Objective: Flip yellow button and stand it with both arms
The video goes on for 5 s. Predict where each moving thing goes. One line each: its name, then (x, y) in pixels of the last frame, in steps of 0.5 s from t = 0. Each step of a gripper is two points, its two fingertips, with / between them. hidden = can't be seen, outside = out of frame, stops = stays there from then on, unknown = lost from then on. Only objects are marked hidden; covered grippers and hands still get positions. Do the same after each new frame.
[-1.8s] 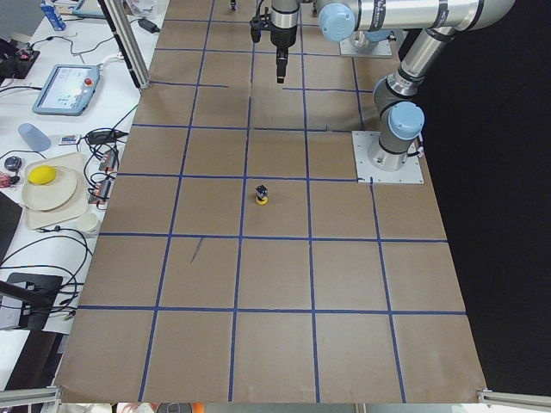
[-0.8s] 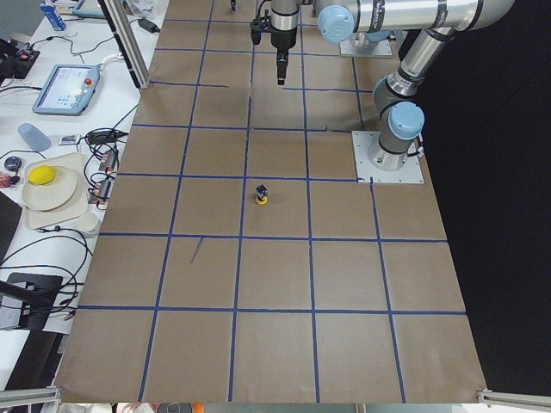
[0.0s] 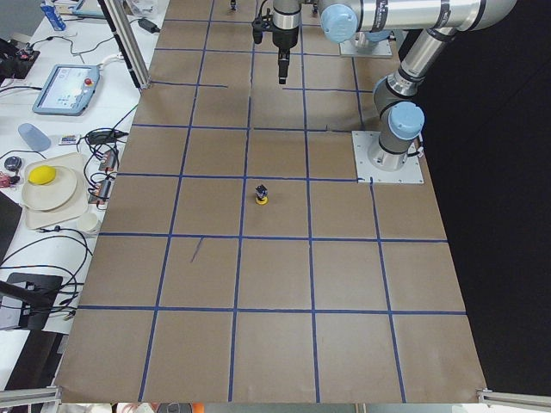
robot's left gripper: (282, 85)/(283, 67) (277, 96)/(277, 78) (265, 114)/(267, 95) (252, 150)/(259, 129) (252, 184)/(264, 163) (253, 197)/(268, 179) (254, 200)/(269, 183) (252, 199)/(268, 182) (254, 199)/(269, 185) (261, 195)/(267, 189) (259, 172)/(263, 164)

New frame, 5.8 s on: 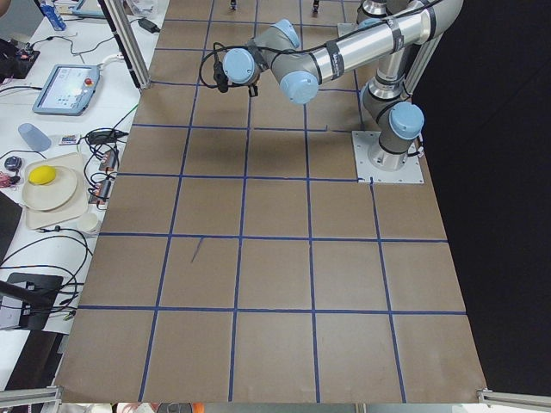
robot's left gripper: (254, 81)/(252, 72) (250, 24)/(246, 15) outside outside outside outside outside outside outside outside (262, 34)/(248, 11)

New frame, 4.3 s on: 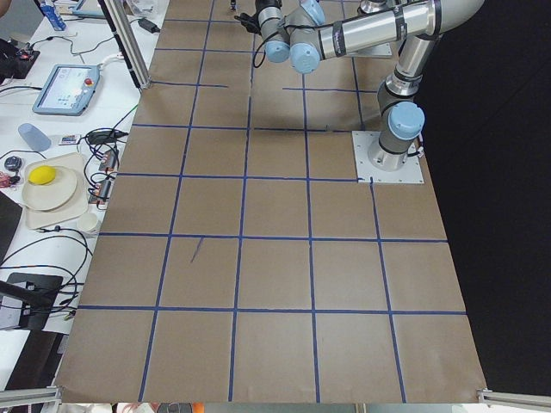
robot's left gripper: outside (267, 12)/outside (257, 59)/(247, 37) (257, 93)/(254, 72) (269, 85)/(268, 67) (272, 77)/(270, 59) (276, 77)/(273, 59) (279, 77)/(278, 60) stops
robot's right gripper: outside outside outside outside outside (267, 0)/outside outside outside outside outside outside

